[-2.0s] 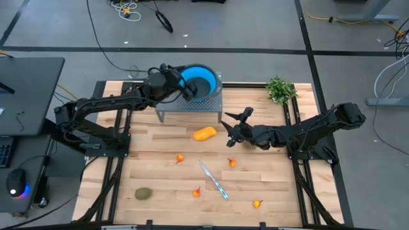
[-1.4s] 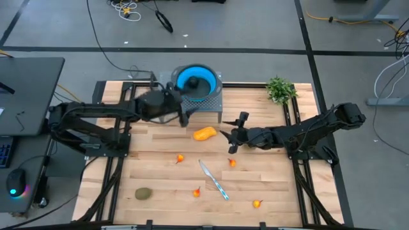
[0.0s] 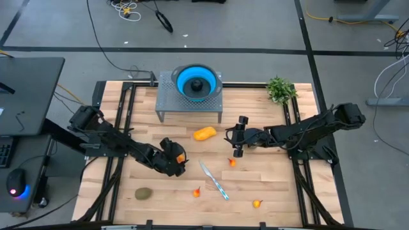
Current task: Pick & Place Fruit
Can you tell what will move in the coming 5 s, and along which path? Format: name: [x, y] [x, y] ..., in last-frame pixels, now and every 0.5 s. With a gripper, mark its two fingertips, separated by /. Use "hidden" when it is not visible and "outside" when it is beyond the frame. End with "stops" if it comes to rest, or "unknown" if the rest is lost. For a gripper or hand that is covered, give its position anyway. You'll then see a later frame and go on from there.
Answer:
small red-yellow pear: [180, 158] [179, 157] [178, 156] [178, 156] [177, 155] [177, 156] [177, 156] [177, 157] [179, 149] [185, 128] [190, 104]
robot's left gripper: [182, 148]/[189, 160] [175, 148]/[182, 160] [175, 146]/[183, 158] [176, 148]/[181, 157] [176, 148]/[181, 157] [176, 148]/[182, 157] [176, 151]/[180, 158] [174, 153]/[178, 159] [174, 155]/[176, 160] [180, 136]/[183, 141] [191, 93]/[196, 99]

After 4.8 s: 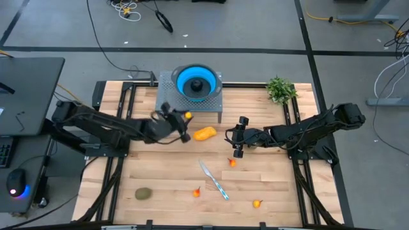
small red-yellow pear: [188, 115] [193, 88] [196, 92] [199, 95] stops
robot's left gripper: [190, 111]/[193, 116] [195, 82]/[199, 87] [192, 73]/[197, 79] [194, 78]/[202, 87] [195, 110]/[200, 122] [188, 135]/[190, 147] [187, 133]/[191, 143] [180, 126]/[186, 135] [177, 128]/[181, 138] stops
robot's right gripper: [225, 139]/[226, 131] [225, 139]/[226, 131] [225, 139]/[226, 131] [225, 139]/[227, 131] [225, 140]/[227, 131] [224, 139]/[225, 131] [223, 138]/[225, 130] [220, 137]/[221, 128] [211, 141]/[213, 131] [205, 139]/[207, 128] [205, 139]/[207, 126]

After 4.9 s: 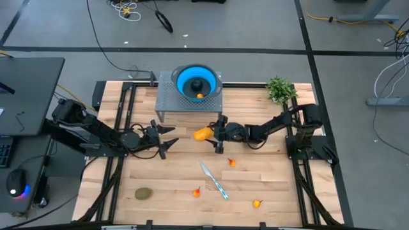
yellow mango: [204, 134] [204, 134] [204, 136] [204, 136] [204, 137] [203, 139] [203, 126] [203, 109] [204, 92] [206, 75] [197, 80]
robot's right gripper: [205, 139]/[207, 127] [205, 141]/[207, 129] [205, 141]/[207, 129] [207, 142]/[208, 130] [207, 142]/[208, 133] [207, 143]/[208, 135] [205, 147]/[205, 138] [206, 132]/[209, 122] [204, 96]/[211, 87] [206, 84]/[213, 75] [198, 87]/[204, 78]

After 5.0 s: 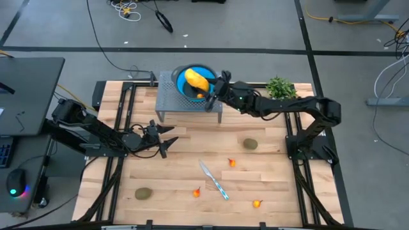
yellow mango: [197, 80] [197, 82] [196, 89] stops
robot's left gripper: [175, 128]/[179, 137] [175, 128]/[179, 137] [175, 128]/[179, 137] [175, 128]/[179, 137] [175, 128]/[179, 137] [174, 128]/[178, 137] [175, 123]/[179, 133] [179, 120]/[183, 131] stops
robot's right gripper: [198, 87]/[204, 78] [198, 89]/[204, 79] [199, 88]/[206, 77] [201, 106]/[206, 94] [221, 145]/[221, 133] [228, 162]/[225, 150] [230, 166]/[229, 154] [230, 168]/[229, 156] stops

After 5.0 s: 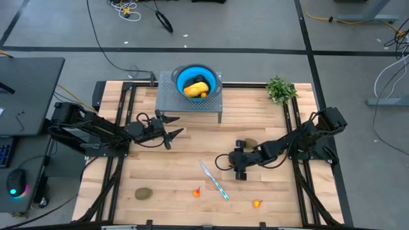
small red-yellow pear: [232, 163] [233, 163] [233, 162] [228, 156] [214, 134] [204, 104] [204, 87] [203, 90] [202, 92] stops
robot's right gripper: [229, 166]/[229, 158] [232, 166]/[232, 158] [232, 164]/[232, 158] [228, 165]/[228, 159] [211, 135]/[213, 129] [199, 104]/[202, 97] [201, 88]/[204, 81] [199, 90]/[203, 81] [198, 98]/[202, 88] [214, 132]/[215, 122] [238, 147]/[238, 137]

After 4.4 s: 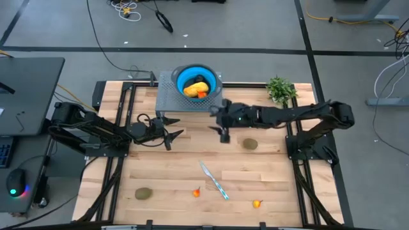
brown kiwi: [251, 144] hidden hidden hidden hidden hidden hidden hidden hidden [210, 104] [207, 91]
robot's right gripper: [209, 126]/[210, 116] [233, 145]/[234, 135] [247, 149]/[248, 140] [249, 144]/[251, 135] [250, 145]/[253, 136] [252, 148]/[255, 137] [252, 148]/[255, 138] [249, 150]/[252, 140] [235, 150]/[237, 140] [205, 117]/[210, 105] [201, 88]/[208, 78]

